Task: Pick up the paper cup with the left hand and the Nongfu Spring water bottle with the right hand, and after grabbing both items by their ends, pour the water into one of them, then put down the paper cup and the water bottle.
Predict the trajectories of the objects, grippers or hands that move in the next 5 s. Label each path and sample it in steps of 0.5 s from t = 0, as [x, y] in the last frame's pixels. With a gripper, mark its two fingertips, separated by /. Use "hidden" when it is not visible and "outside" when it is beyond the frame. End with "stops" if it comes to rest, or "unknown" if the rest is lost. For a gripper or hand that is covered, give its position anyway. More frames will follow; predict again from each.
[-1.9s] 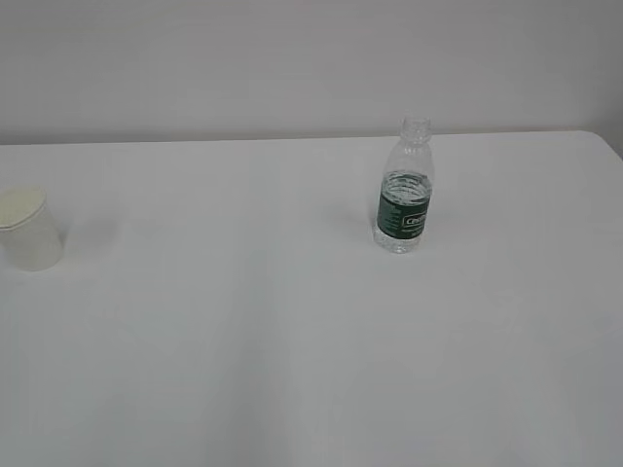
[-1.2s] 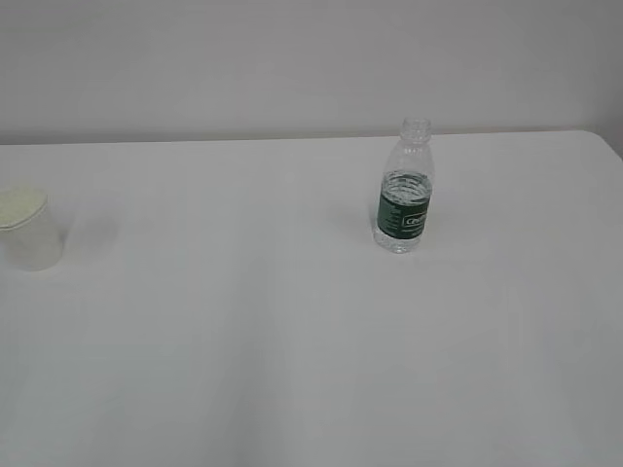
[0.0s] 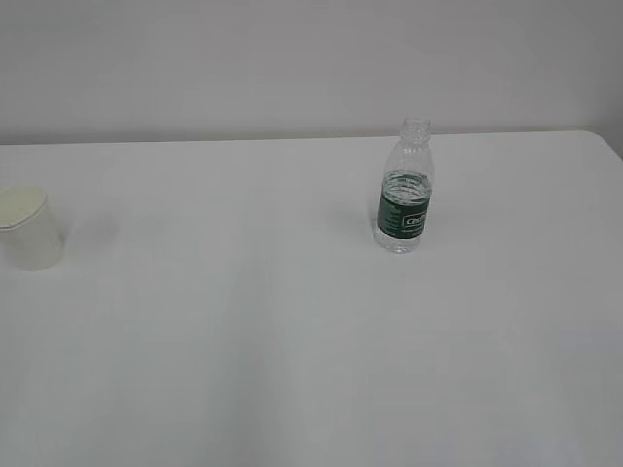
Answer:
robot's right gripper: outside outside outside outside outside outside outside outside outside outside [575, 145]/outside

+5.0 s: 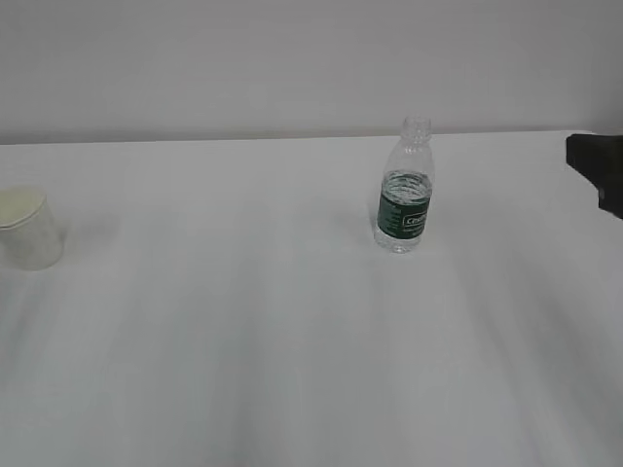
robot's left gripper: outside outside outside outside/[23, 269] outside/[22, 284] outside/[24, 304] outside/[35, 344] outside/[30, 337] outside/[37, 312] stops
robot's right gripper: [573, 147]/outside [547, 183]/[611, 163] [529, 203]/[590, 182] [498, 232]/[553, 210] [465, 240]/[515, 215] [451, 247]/[497, 222] [438, 261]/[483, 237] [441, 250]/[486, 226] [450, 257]/[497, 235] [447, 269]/[492, 248] [444, 272]/[490, 251]

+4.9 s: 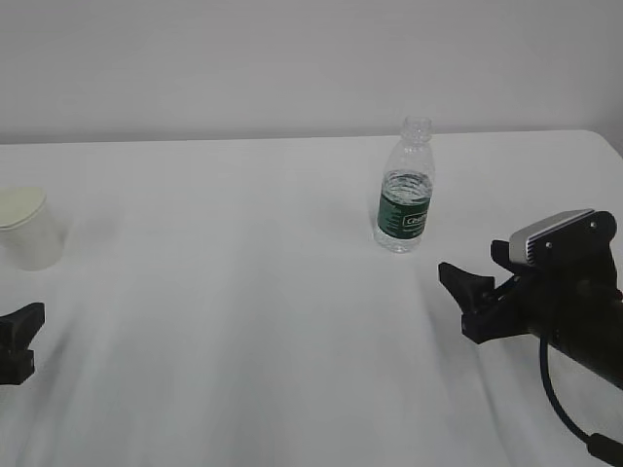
robot's left gripper: outside/[37, 312] outside/[54, 296] outside/[54, 296] outside/[53, 296] outside/[53, 296] outside/[51, 296] outside/[54, 283] stops
robot's right gripper: [444, 272]/[490, 252] [440, 270]/[488, 249] [426, 266]/[472, 245] [415, 261]/[459, 242] [407, 245]/[450, 227] [397, 240]/[438, 221] [393, 233]/[434, 214] [389, 234]/[429, 215] [386, 220]/[425, 203] [379, 219]/[418, 201] [370, 215]/[408, 197]

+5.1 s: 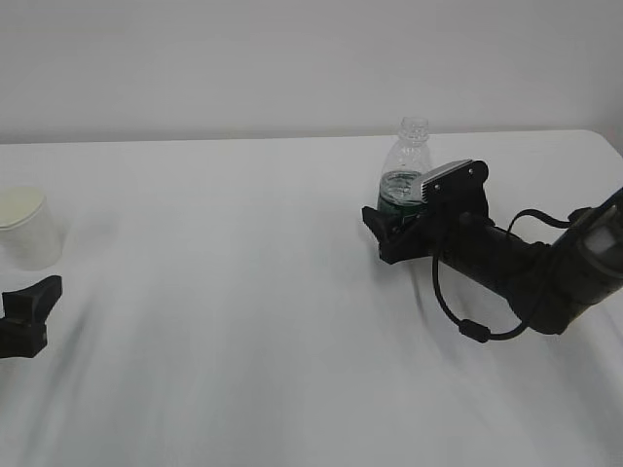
clear water bottle with green label: [403, 192] [401, 192] [401, 192] [400, 192] [397, 191] [404, 188] [412, 193] [430, 192] [444, 214] [457, 221] [466, 220]
robot's left gripper: outside/[54, 284] outside/[54, 284] outside/[54, 284] outside/[54, 284] outside/[54, 284] outside/[54, 284] outside/[54, 284] outside/[54, 284] outside/[54, 284] outside/[54, 284] outside/[40, 282]
robot's right gripper: [369, 215]/[407, 196] [373, 215]/[404, 200] [375, 214]/[403, 201] [373, 215]/[401, 201] [372, 214]/[399, 198] [376, 215]/[404, 199] [382, 220]/[410, 203] [394, 220]/[424, 203] [406, 243]/[437, 226] [422, 242]/[456, 224] [426, 248]/[460, 230]

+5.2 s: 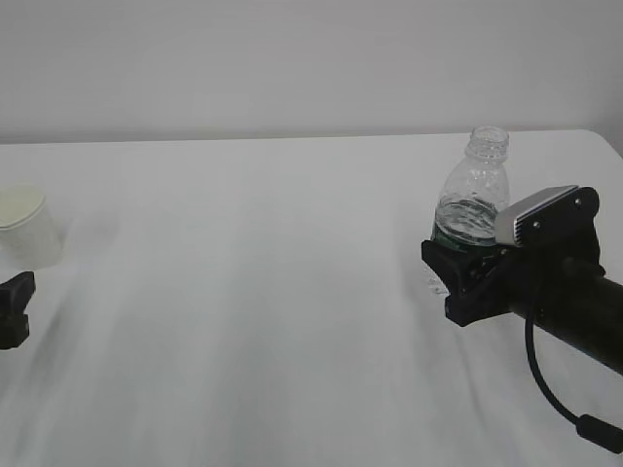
white paper cup: [28, 229] [28, 229] [28, 229] [28, 229] [28, 229] [28, 229] [29, 228] [31, 225] [32, 222] [33, 219] [36, 213]
robot's left gripper: outside/[28, 280] outside/[0, 287] outside/[22, 285] outside/[34, 258] outside/[40, 255] outside/[50, 238] [2, 241]/[53, 245] [9, 239]/[59, 243] outside/[45, 246] outside/[43, 237] [5, 226]/[52, 228]

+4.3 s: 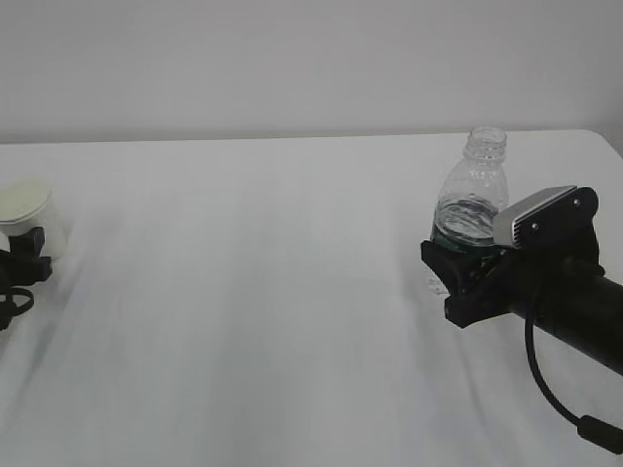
white paper cup: [32, 221] [35, 215] [38, 209] [40, 204] [43, 203] [43, 202] [42, 201] [39, 202] [49, 205] [60, 219] [95, 238]
robot's left gripper: outside/[39, 235] [3, 234]/[51, 236] [13, 222]/[59, 223] [11, 214]/[65, 216] [19, 207]/[73, 209] [24, 200]/[70, 201] [26, 200]/[67, 201] [23, 199]/[63, 201] [39, 201]/[79, 208] [58, 213]/[95, 223] [103, 229]/[133, 244]

